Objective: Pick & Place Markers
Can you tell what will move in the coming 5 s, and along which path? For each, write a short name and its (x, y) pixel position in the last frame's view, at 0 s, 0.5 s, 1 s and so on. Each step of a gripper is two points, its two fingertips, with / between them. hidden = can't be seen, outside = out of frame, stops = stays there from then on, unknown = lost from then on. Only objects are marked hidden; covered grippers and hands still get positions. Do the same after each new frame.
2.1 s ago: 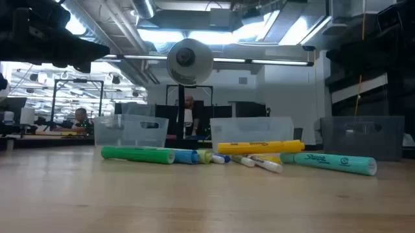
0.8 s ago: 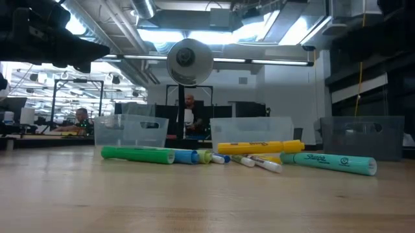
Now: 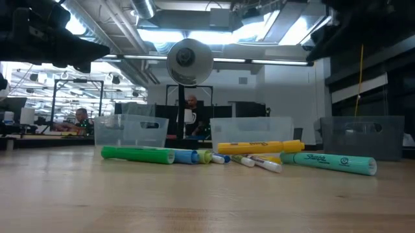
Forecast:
thick yellow highlighter: (261, 148) (261, 148) (261, 148) (260, 148) (260, 148) (260, 148) (259, 148) (255, 141) (237, 105) (230, 78) (234, 62)
teal highlighter: (329, 162) (329, 162) (329, 162) (326, 162) (322, 161) (319, 160) (318, 160) stops
robot's right gripper: (318, 62)/(306, 66) (286, 71)/(276, 75) (266, 59)/(261, 73) (252, 91)/(249, 100) (257, 135)/(256, 133) (256, 151)/(254, 147) (259, 155)/(258, 153) (255, 154)/(255, 152) (233, 111)/(234, 112) (231, 70)/(232, 71) (233, 63)/(236, 63)

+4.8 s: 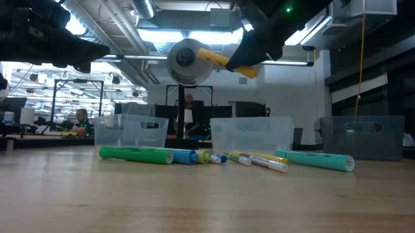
thick yellow highlighter: (228, 63) (244, 59) (255, 67) (260, 88) (254, 85) (252, 88) (256, 97) (259, 109) (260, 124) (262, 133) (263, 141)
robot's right gripper: (228, 67)/(230, 68) (248, 61)/(250, 62) (256, 73)/(259, 72) (260, 94)/(263, 94) (253, 91)/(255, 91) (252, 92)/(253, 93) (261, 108)/(262, 108) (259, 113)/(260, 113) (262, 131)/(263, 130) (263, 136)/(264, 136) (263, 141)/(264, 140)

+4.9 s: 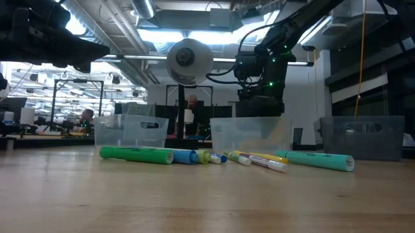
robot's right gripper: (263, 141)/(264, 140) (258, 132)/(259, 132) (251, 104)/(253, 104) (247, 95)/(249, 96) (253, 83)/(255, 85) (280, 90)/(283, 93) (284, 117)/(287, 119) (295, 145)/(298, 145) (292, 149)/(295, 149) (279, 142)/(289, 143) (249, 144)/(260, 145)

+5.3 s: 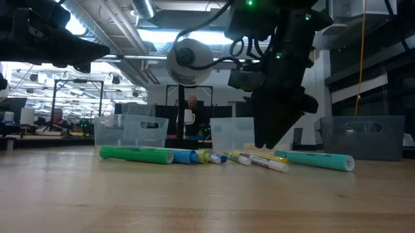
thin yellow highlighter: (261, 157) (265, 157) (271, 157) (276, 155) (272, 138) (266, 123) (275, 152) (277, 155) (280, 155) (283, 155) (286, 155)
teal highlighter: (315, 160) (315, 160) (320, 160) (328, 161) (324, 161) (318, 161) (325, 161) (319, 161) (318, 161) (323, 161) (324, 161)
white marker with purple label: (265, 162) (265, 162) (264, 162) (261, 162) (256, 162) stops
robot's right gripper: (254, 147)/(264, 148) (262, 160)/(273, 160) (271, 167)/(280, 167) (280, 168)/(282, 168) (275, 140)/(276, 140) (267, 100)/(268, 101) (281, 82)/(281, 82) (293, 110)/(292, 109) (303, 152)/(290, 147) (299, 156)/(289, 150) (303, 165)/(292, 160)

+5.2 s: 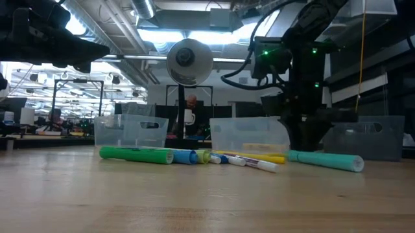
thin yellow highlighter: (288, 155) (289, 152) (277, 124) (228, 122) (160, 149) stops
thin yellow highlighter: (251, 157) (251, 157) (251, 157) (248, 157) (243, 158) stops
robot's left gripper: (109, 51)/(109, 51) (109, 51)/(109, 51) (109, 51)/(109, 51) (109, 51)/(109, 51) (109, 51)/(109, 51) (109, 51)/(109, 51) (109, 51)/(109, 51) (109, 38)/(108, 37) (108, 33)/(107, 32) (130, 49)/(127, 42) (150, 106)/(150, 107)
robot's right gripper: (304, 166)/(296, 163) (300, 163)/(298, 162) (283, 132)/(281, 131) (267, 85)/(267, 85) (262, 84)/(262, 84) (227, 85)/(226, 85) (224, 83)/(224, 83) (237, 90)/(236, 90) (271, 101)/(270, 101) (289, 107)/(288, 107) (293, 116)/(292, 115)

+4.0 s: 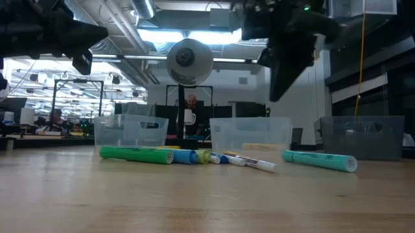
thin yellow highlighter: (157, 149) (157, 149) (157, 149) (157, 149) (157, 149) (157, 149) (157, 149) (158, 149) (162, 131) (168, 101) (174, 71)
robot's left gripper: (108, 33)/(107, 32) (130, 49)/(127, 42) (150, 106)/(150, 107) (132, 123)/(135, 126) (146, 124)/(149, 124) (151, 137)/(157, 138) (147, 152)/(153, 155) (147, 155)/(148, 155) (150, 128)/(150, 128) (152, 99)/(152, 99) (170, 69)/(170, 69)
robot's right gripper: (271, 101)/(270, 101) (289, 107)/(288, 107) (293, 116)/(292, 115) (290, 115)/(289, 114) (280, 113)/(279, 112) (275, 111)/(274, 110) (274, 111)/(273, 110) (274, 111)/(273, 110) (244, 106)/(244, 105) (224, 98)/(225, 99) (196, 63)/(200, 74)

